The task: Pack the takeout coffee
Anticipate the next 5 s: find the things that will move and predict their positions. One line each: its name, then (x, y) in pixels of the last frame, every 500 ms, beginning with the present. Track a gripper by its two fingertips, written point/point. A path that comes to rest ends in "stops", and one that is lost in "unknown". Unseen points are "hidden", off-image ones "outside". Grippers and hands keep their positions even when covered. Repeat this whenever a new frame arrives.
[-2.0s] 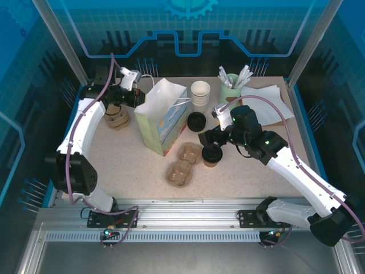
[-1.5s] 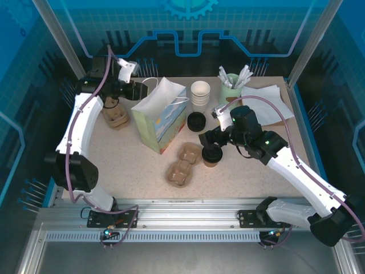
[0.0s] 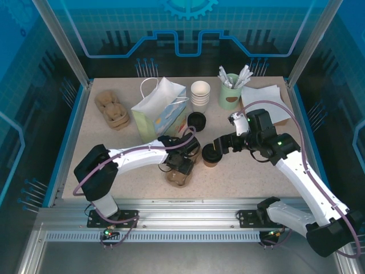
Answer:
brown pulp cup carrier: (183, 165) (183, 164) (183, 164) (183, 164) (183, 164) (182, 163) (183, 157) (176, 121) (163, 80) (162, 78) (163, 84)
robot's left gripper: (177, 165)/(187, 170) (181, 161)/(190, 165) (179, 160)/(188, 164) (180, 160)/(189, 163) (180, 161)/(189, 165) (181, 162)/(188, 165) (177, 158)/(183, 162) (181, 123)/(186, 127) (153, 73)/(160, 75) (158, 77)/(164, 79) (160, 83)/(166, 86)
robot's right gripper: (216, 142)/(233, 136) (216, 143)/(233, 137) (215, 144)/(232, 138) (215, 144)/(232, 138) (215, 144)/(232, 139) (215, 145)/(231, 139) (215, 141)/(232, 136) (232, 114)/(251, 111) (202, 92)/(217, 89) (174, 82)/(184, 79) (172, 86)/(179, 84)

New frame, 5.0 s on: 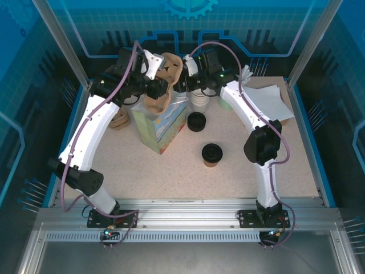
brown pulp cup carrier: (163, 84) (160, 85) (159, 86) (159, 87) (160, 88) (161, 88) (161, 87) (161, 89) (160, 90) stops
robot's left gripper: (160, 83)/(165, 85) (157, 84)/(162, 86) (155, 84)/(161, 87) (156, 86)/(161, 89) (157, 87)/(163, 89) (158, 87)/(163, 89) (159, 86)/(164, 89) (159, 87)/(164, 90) (157, 88)/(163, 91) (156, 91)/(162, 94) (157, 91)/(162, 94)

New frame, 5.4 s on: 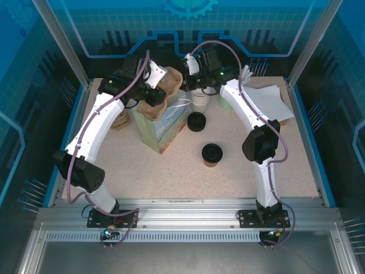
brown pulp cup carrier: (161, 94) (161, 94) (162, 94) (162, 95) (161, 96) (160, 98) (160, 100) (160, 102) (158, 104) stops
robot's left gripper: (159, 93)/(164, 96) (160, 93)/(165, 97) (160, 93)/(165, 96) (160, 94)/(165, 98) (159, 96)/(164, 99) (159, 99)/(164, 102) (159, 100)/(163, 104) (157, 102)/(162, 105) (156, 104)/(161, 107) (155, 106)/(160, 109) (155, 108)/(160, 111)
robot's right gripper: (177, 85)/(178, 84) (176, 84)/(178, 84) (176, 84)/(177, 84) (176, 84)/(177, 84) (178, 83)/(179, 83) (178, 83)/(179, 83) (179, 80)/(181, 80) (181, 79)/(185, 79) (184, 77)/(189, 76) stops

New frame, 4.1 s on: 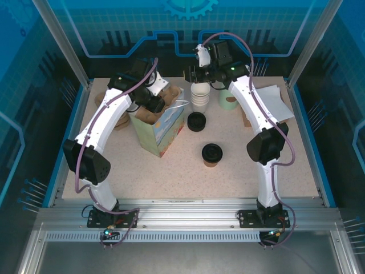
brown pulp cup carrier: (158, 104) (158, 105) (157, 106) (156, 107) (156, 107) (155, 106) (155, 107) stops
robot's left gripper: (156, 104)/(161, 107) (155, 106)/(160, 109) (155, 107)/(160, 110) (154, 107)/(159, 110) (153, 107)/(158, 110) (153, 108)/(157, 111) (153, 109)/(158, 112) (153, 112)/(158, 115) (154, 115)/(159, 117) (154, 114)/(160, 117) (153, 112)/(159, 114)
robot's right gripper: (185, 76)/(190, 75) (186, 78)/(191, 78) (185, 79)/(190, 78) (178, 85)/(184, 83) (178, 90)/(183, 89) (180, 89)/(185, 88) (179, 89)/(184, 88) (178, 87)/(186, 86) (188, 91)/(198, 88) (198, 99)/(210, 96) (198, 99)/(209, 97)

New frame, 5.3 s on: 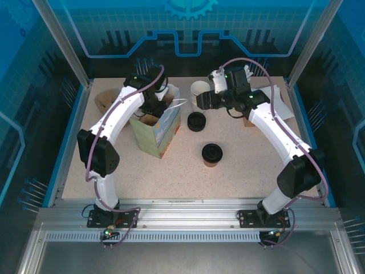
brown pulp cup carrier: (156, 110) (157, 111) (157, 111) (158, 111) (159, 112) (160, 113) (159, 114) (159, 117) hidden hidden hidden
robot's left gripper: (154, 113)/(160, 115) (155, 114)/(161, 117) (155, 115)/(161, 118) (155, 115)/(161, 117) (155, 114)/(161, 117) (157, 114)/(163, 117) (156, 116)/(162, 119) (156, 120)/(161, 123) (157, 125)/(163, 128) (158, 130)/(165, 133) (159, 131)/(168, 134)

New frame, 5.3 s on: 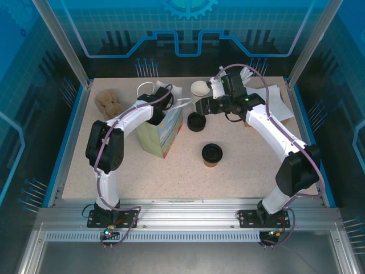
brown coffee cup with black lid: (212, 155) (212, 155) (212, 155) (212, 155) (212, 155) (208, 158) (202, 160) stops
robot's left gripper: (157, 127)/(169, 131) (155, 114)/(169, 118) (153, 88)/(168, 92) (169, 102)/(184, 110) (180, 135)/(192, 142) (179, 137)/(192, 144) (178, 149)/(190, 157) (190, 151)/(202, 163) (194, 152)/(205, 165) stops
robot's right gripper: (197, 107)/(209, 104) (198, 107)/(209, 105) (200, 104)/(211, 102) (211, 132)/(225, 129) (208, 146)/(220, 146) (206, 150)/(217, 151) (197, 155)/(207, 156) (229, 134)/(243, 137) (232, 140)/(246, 143) stops

